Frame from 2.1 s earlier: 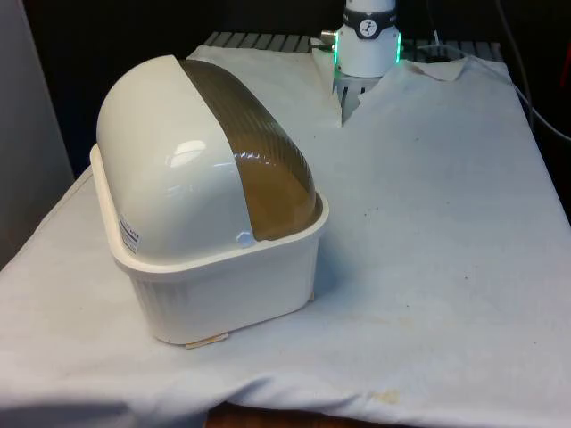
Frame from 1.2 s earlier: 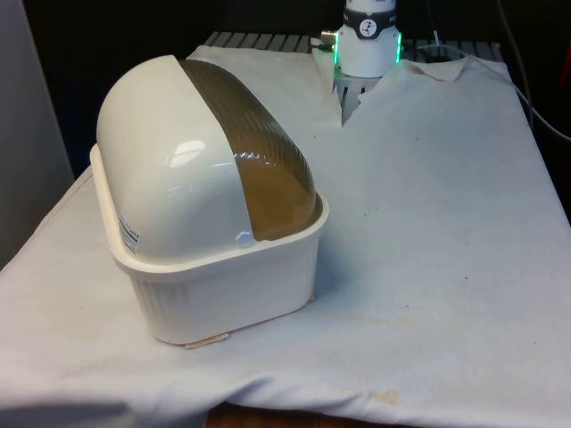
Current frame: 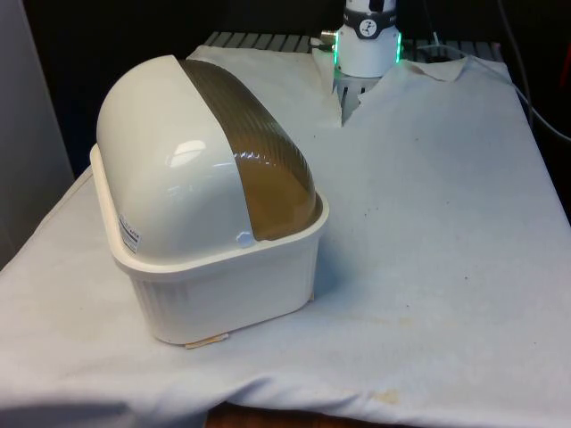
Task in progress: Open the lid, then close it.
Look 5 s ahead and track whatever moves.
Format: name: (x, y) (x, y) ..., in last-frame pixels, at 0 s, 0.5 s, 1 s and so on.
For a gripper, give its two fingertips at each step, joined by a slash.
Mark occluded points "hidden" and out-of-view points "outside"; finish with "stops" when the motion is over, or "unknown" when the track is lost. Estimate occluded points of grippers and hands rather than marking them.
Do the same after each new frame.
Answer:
black robot gripper: (373, 11)/(379, 12) (369, 12)/(375, 14) (373, 17)/(379, 20) (378, 24)/(384, 27) (382, 45)/(389, 49) (374, 84)/(381, 88) (362, 114)/(368, 118) (347, 137)/(353, 142) (338, 152)/(343, 156) (333, 160)/(339, 165) (323, 165)/(328, 170)

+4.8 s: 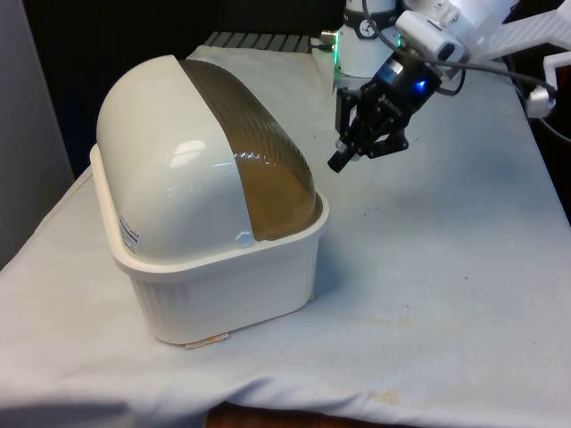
translucent brown lid: (253, 149) (253, 149) (253, 149) (253, 149) (252, 148) (250, 147) (245, 144) (237, 140) (227, 138) (217, 137) (214, 137)
black robot gripper: (330, 165)/(335, 170) (311, 164)/(317, 170) (301, 156)/(306, 161) (297, 155)/(302, 160) (294, 151)/(299, 156) (289, 145)/(294, 151) (282, 133)/(287, 138) (268, 111)/(274, 118) (245, 89)/(251, 96) (217, 65)/(221, 72) (200, 40)/(204, 47)

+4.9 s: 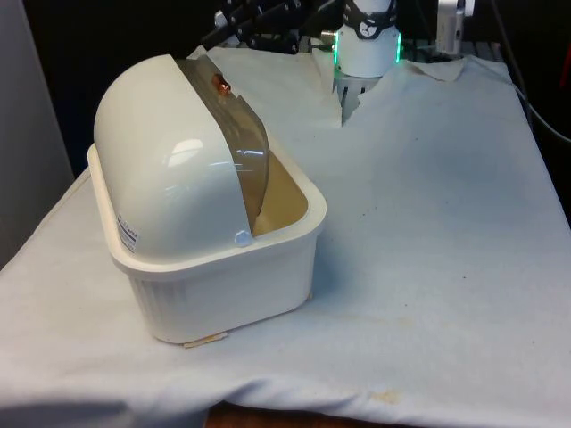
translucent brown lid: (215, 137) (212, 137) (209, 137) (206, 137) (202, 138) (200, 138) (199, 138) (199, 138) (199, 138) (200, 138) (204, 138)
black robot gripper: (202, 42)/(206, 48) (191, 34)/(196, 40) (181, 25)/(186, 32) (180, 29)/(185, 36) (193, 45)/(198, 51) (202, 52)/(208, 57) (197, 57)/(203, 62) (178, 61)/(184, 65) (174, 68)/(180, 72) (177, 77)/(183, 81) (189, 86)/(196, 89)

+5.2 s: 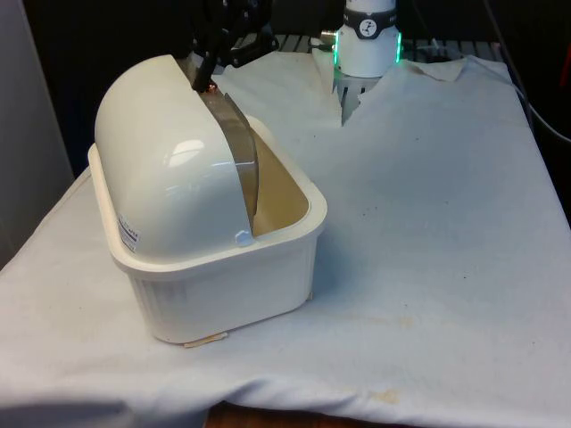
translucent brown lid: (207, 137) (216, 137) (225, 138) (236, 141) (249, 147) (253, 149) stops
black robot gripper: (194, 88)/(202, 91) (208, 95)/(216, 97) (226, 100)/(235, 102) (250, 110)/(258, 112) (280, 118)/(288, 119) (309, 116)/(316, 116) (330, 107)/(337, 107) (337, 95)/(343, 95) (342, 88)/(348, 88) (341, 91)/(347, 91) (338, 102)/(345, 102)

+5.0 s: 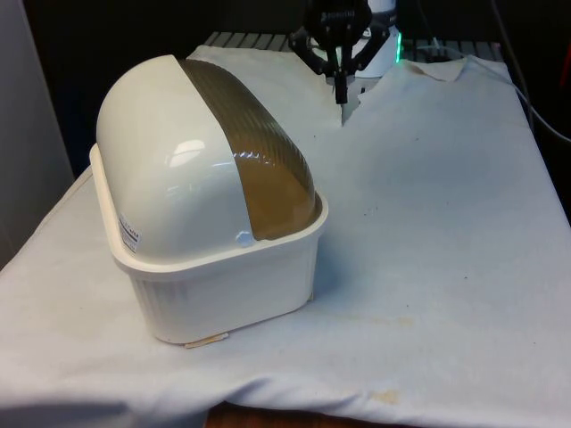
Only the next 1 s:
black robot gripper: (338, 103)/(344, 103) (341, 90)/(348, 90) (345, 77)/(351, 77)

